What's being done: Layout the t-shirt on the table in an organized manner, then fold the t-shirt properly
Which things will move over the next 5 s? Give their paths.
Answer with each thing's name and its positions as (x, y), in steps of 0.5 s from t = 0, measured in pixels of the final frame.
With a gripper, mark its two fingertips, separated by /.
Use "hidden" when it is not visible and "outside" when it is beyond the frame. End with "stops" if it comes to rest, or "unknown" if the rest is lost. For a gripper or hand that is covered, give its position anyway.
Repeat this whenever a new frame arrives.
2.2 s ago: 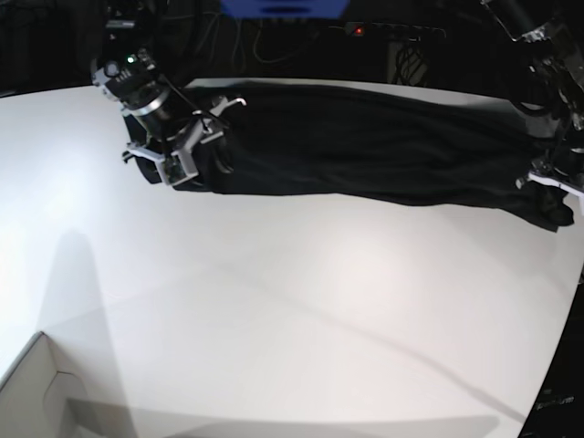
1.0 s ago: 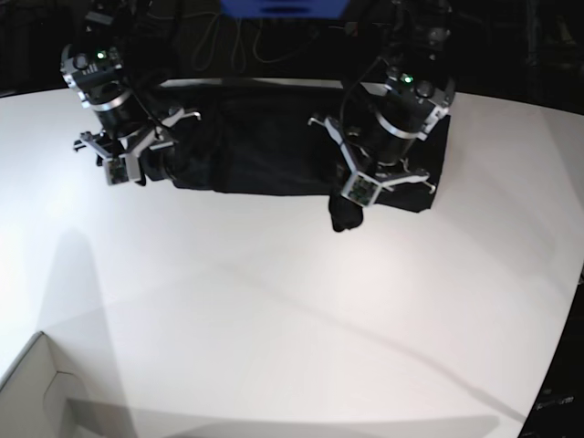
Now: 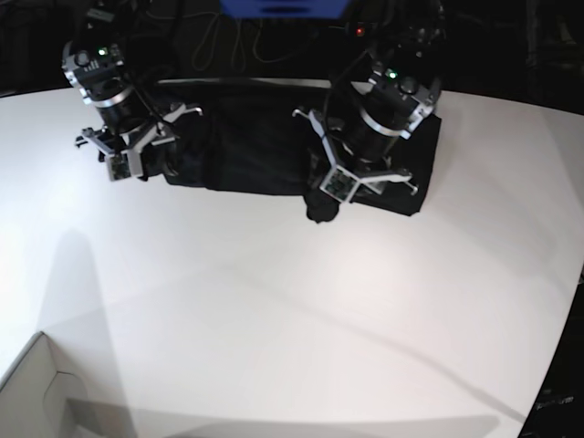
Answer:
black t-shirt: (293, 144) (293, 144) (293, 144) (291, 144) (289, 143) (279, 139) (279, 139) (279, 139) (281, 139) (277, 143) (272, 146)
robot's left gripper: (332, 191)/(312, 177) (403, 210)/(382, 205) (324, 170)/(305, 157) (369, 187)/(350, 175) (322, 172)/(304, 160) (278, 140)/(262, 124) (359, 176)/(340, 163) (497, 189)/(476, 186) (493, 154)/(475, 153) (481, 151)/(463, 150) (481, 151)/(463, 150)
robot's right gripper: (171, 169)/(146, 174) (171, 170)/(146, 175) (173, 172)/(147, 177) (142, 166)/(115, 169) (151, 159)/(118, 162) (137, 155)/(103, 157) (145, 137)/(110, 139) (146, 137)/(114, 137) (167, 144)/(144, 146) (145, 151)/(142, 152) (133, 178)/(130, 178)

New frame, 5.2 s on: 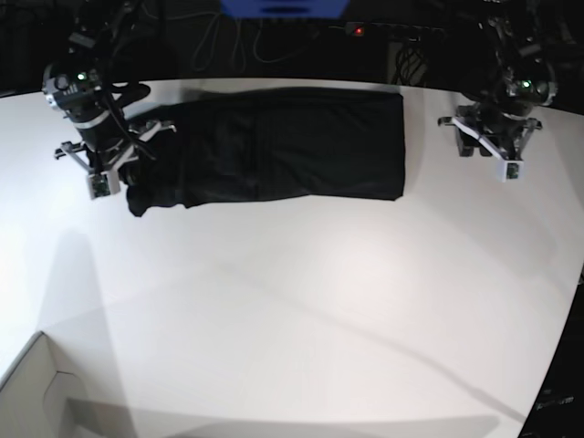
black t-shirt: (270, 148) (285, 147) (305, 147) (315, 149) stops
robot's left gripper: (477, 151)/(459, 150) (448, 170)/(430, 169) (428, 167)/(410, 166) (396, 168)/(379, 166) (394, 168)/(376, 166) (409, 162)/(392, 161) (449, 150)/(431, 149) (456, 137)/(438, 136) (456, 139)/(438, 138) (462, 141)/(444, 140) (463, 148)/(445, 147)
robot's right gripper: (136, 178)/(133, 178) (178, 176)/(175, 177) (281, 181)/(277, 183) (350, 167)/(347, 170) (380, 159)/(378, 163) (379, 157)/(377, 160) (381, 164)/(379, 167) (372, 183)/(370, 186) (379, 181)/(360, 206) (296, 153)/(266, 174) (306, 133)/(276, 155)

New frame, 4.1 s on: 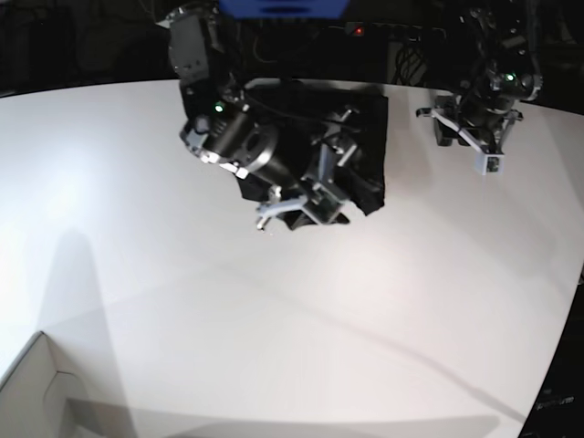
black t-shirt: (314, 146) (314, 146) (314, 146) (314, 146) (316, 146) (334, 146) (337, 145) (340, 143) stops
robot's left gripper: (456, 139)/(438, 138) (462, 146)/(444, 145) (463, 149)/(445, 148) (463, 149)/(445, 148) (469, 148)/(451, 147) (492, 153)/(474, 153) (494, 147)/(476, 147) (478, 142)/(460, 140) (443, 153)/(423, 146) (417, 137)/(378, 118) (429, 147)/(389, 130)
robot's right gripper: (370, 187)/(345, 216) (298, 142)/(268, 163) (305, 131)/(276, 153) (306, 115)/(278, 136) (312, 115)/(310, 117) (370, 115)/(369, 116) (397, 124)/(396, 126) (383, 143)/(366, 165) (319, 166)/(298, 184) stops

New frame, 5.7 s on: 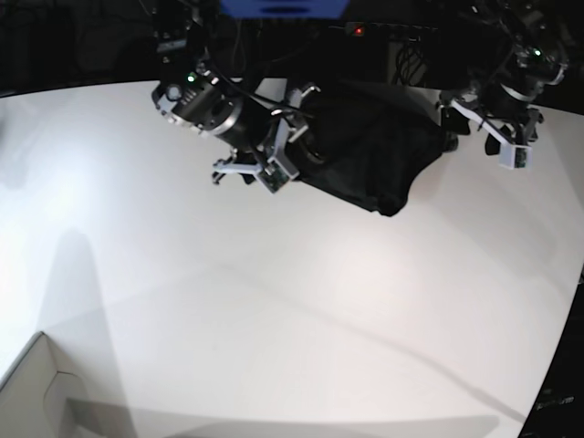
black t-shirt: (352, 143) (352, 143) (352, 143) (349, 142) (327, 145) (315, 155) (314, 156) (314, 156) (314, 156) (311, 157) (302, 161)
robot's left gripper: (483, 148)/(443, 144) (475, 156)/(436, 151) (476, 157)/(436, 151) (472, 144)/(434, 140) (471, 139)/(433, 135) (470, 135)/(432, 131) (409, 147)/(370, 134) (399, 161)/(353, 151) (388, 164)/(347, 160) (368, 160)/(345, 156) (350, 170)/(343, 168)
robot's right gripper: (317, 157)/(297, 174) (299, 139)/(277, 155) (330, 117)/(320, 126) (317, 130)/(313, 133) (274, 146)/(270, 149) (247, 174)/(243, 178) (228, 159)/(224, 162) (229, 143)/(224, 146) (229, 137)/(225, 141) (229, 138)/(225, 141) (207, 147)/(203, 150)

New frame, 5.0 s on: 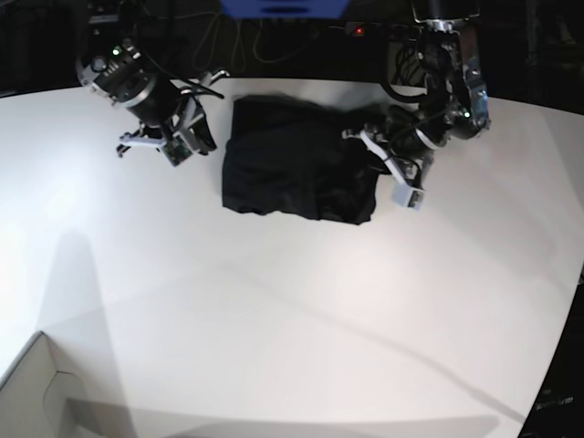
black t-shirt: (302, 161) (262, 174) (234, 167) (214, 165) (215, 169) (215, 172) (215, 172) (215, 172) (215, 172) (213, 168) (212, 168)
robot's left gripper: (350, 170)/(343, 168) (298, 222)/(294, 213) (233, 207)/(234, 199) (211, 211)/(212, 199) (213, 243)/(218, 213) (261, 294)/(249, 262) (398, 192)/(398, 192) (412, 105)/(412, 105) (411, 93)/(411, 93) (400, 100)/(400, 100) (349, 91)/(348, 91)
robot's right gripper: (207, 147)/(203, 150) (153, 140)/(148, 142) (134, 135)/(129, 136) (137, 134)/(132, 135) (137, 133)/(132, 135) (132, 132)/(128, 133) (114, 126)/(110, 127) (131, 138)/(126, 139) (188, 152)/(183, 153) (174, 141)/(169, 142) (143, 139)/(138, 140)

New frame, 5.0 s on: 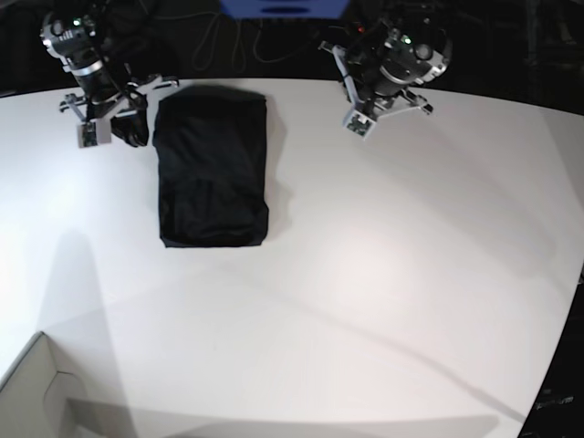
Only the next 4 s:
robot's left gripper: (349, 91)/(348, 91) (279, 76)/(278, 76) (316, 50)/(315, 50) (334, 53)/(334, 53) (339, 40)/(339, 40) (384, 20)/(384, 20) (416, 18)/(416, 18) (419, 24)/(419, 24) (430, 42)/(429, 42)
robot's right gripper: (143, 139)/(138, 140) (126, 136)/(121, 136) (112, 137)/(107, 138) (109, 141)/(104, 141) (108, 144)/(104, 144) (87, 112)/(82, 111) (58, 39)/(54, 38) (141, 11)/(137, 10) outside

